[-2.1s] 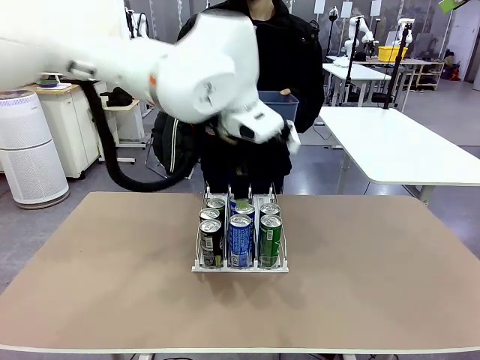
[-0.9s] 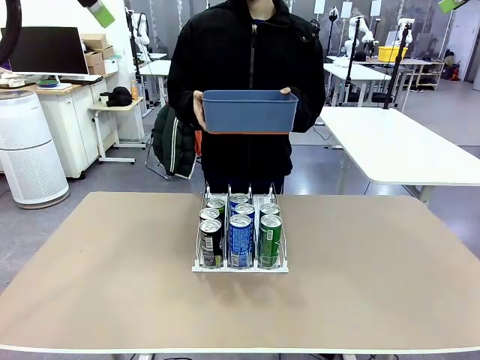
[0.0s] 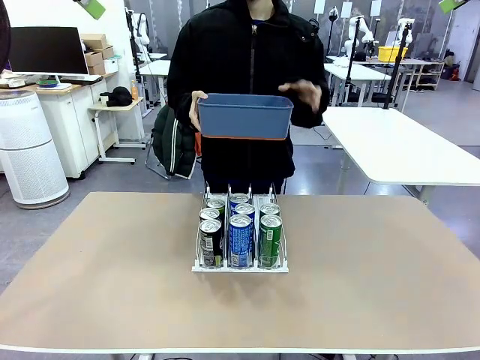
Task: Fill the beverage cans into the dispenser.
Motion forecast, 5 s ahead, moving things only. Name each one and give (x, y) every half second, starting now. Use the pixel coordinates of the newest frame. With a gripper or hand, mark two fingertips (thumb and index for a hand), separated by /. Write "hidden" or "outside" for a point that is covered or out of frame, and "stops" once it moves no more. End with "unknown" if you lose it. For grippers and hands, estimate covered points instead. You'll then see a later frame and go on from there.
blue plastic bin: (245, 116) (249, 116) (250, 115) (248, 111) (238, 111) (233, 117) (235, 117) (237, 119) stops
green beverage can: hidden hidden hidden (278, 40) (320, 48) (350, 56) (351, 60) (359, 66) (364, 69) (367, 67) (368, 66)
hand on the left: (208, 97)/(201, 129) (210, 97)/(206, 132) (210, 96)/(206, 131) (208, 93)/(206, 129) (200, 94)/(196, 127) (197, 98)/(191, 131) (198, 96)/(191, 130) (201, 98)/(192, 130) stops
hand on the right: (279, 88)/(313, 110) (258, 101)/(268, 115) (254, 102)/(259, 116) (281, 56)/(271, 66) (325, 54)/(316, 63) (351, 63)/(346, 72) (338, 61)/(347, 76) (342, 64)/(356, 82) (346, 66)/(360, 85) (349, 65)/(363, 84) (349, 64)/(364, 83)
robot's left gripper: (101, 17)/outside (96, 3)/outside stops
robot's right gripper: (455, 3)/(444, 7) (455, 3)/(444, 7) (455, 3)/(444, 7) (455, 3)/(444, 7) (455, 3)/(444, 7) (455, 3)/(444, 7) (455, 3)/(444, 7) (454, 4)/(444, 7) (429, 15)/(421, 17) (405, 29)/(396, 34) (396, 41)/(388, 45)

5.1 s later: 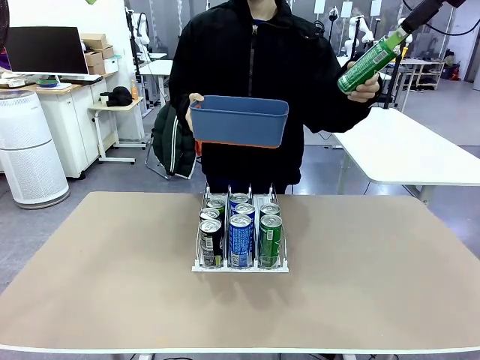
hand on the right: (349, 64)/(365, 83) (351, 63)/(366, 82) (353, 63)/(369, 82) (354, 64)/(370, 83) (353, 66)/(369, 84) (352, 66)/(368, 84) (352, 66)/(367, 84) (352, 61)/(374, 86) (354, 44)/(399, 94) (357, 48)/(402, 97) (361, 49)/(407, 97)
robot's right gripper: (395, 43)/(388, 46) (390, 48)/(384, 52) (384, 57)/(378, 60) (382, 59)/(377, 61) stops

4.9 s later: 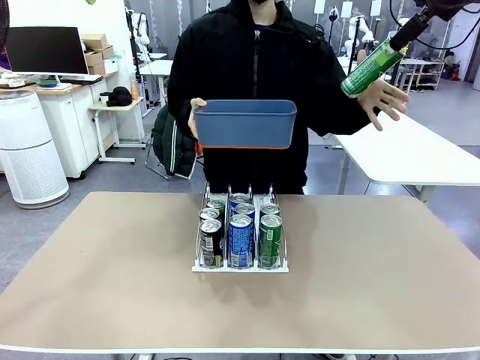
green beverage can: (372, 67) (375, 70) (401, 78) (399, 137) (378, 154) (383, 151) (371, 171) (354, 197) (330, 223) (303, 236) (302, 238)
hand on the left: (206, 103)/(198, 137) (203, 94)/(194, 128) (207, 94)/(199, 128) stops
hand on the right: (362, 50)/(409, 98) (358, 42)/(402, 90) (294, 97)/(288, 140) (290, 90)/(289, 133) (284, 98)/(289, 134) stops
robot's right gripper: (382, 61)/(378, 63) (384, 62)/(381, 64) (407, 71)/(412, 74) (400, 126)/(410, 131) (381, 142)/(389, 149) (385, 139)/(393, 146) (375, 159)/(380, 166) (364, 184)/(362, 194) (338, 210)/(335, 223) (311, 222)/(308, 237) (309, 225)/(306, 239)

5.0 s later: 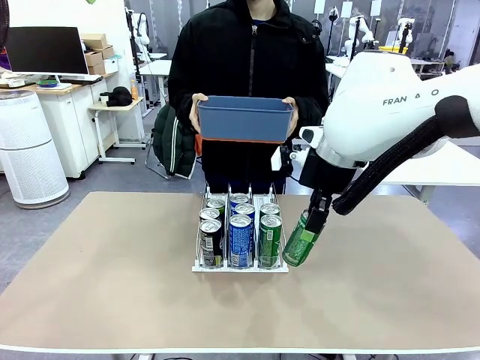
green beverage can: (302, 238) (295, 238) (287, 237) (280, 235) (275, 233) (274, 231) (274, 233) (273, 239) stops
green beverage can: (269, 241) (269, 241) (267, 237) (265, 233) (265, 230) stops
green beverage can: (269, 229) (269, 229) (268, 225) (268, 222) (267, 219) stops
robot's right gripper: (309, 225)/(306, 239) (303, 225)/(299, 240) (292, 228)/(288, 243) (284, 221)/(280, 236) (278, 220)/(273, 234) (277, 218)/(271, 232) (278, 216)/(272, 230) (276, 223)/(271, 240) (274, 212)/(267, 233) (273, 198)/(264, 220) (279, 182)/(271, 204)

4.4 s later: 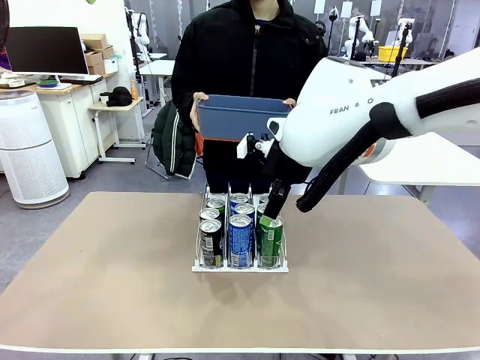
robot's right gripper: (273, 200)/(264, 222) (277, 185)/(269, 207) (278, 186)/(269, 208) (278, 185)/(269, 207) (299, 119)/(289, 133) (323, 66)/(316, 75) (361, 28)/(355, 35) (399, 5)/(391, 11) outside outside outside

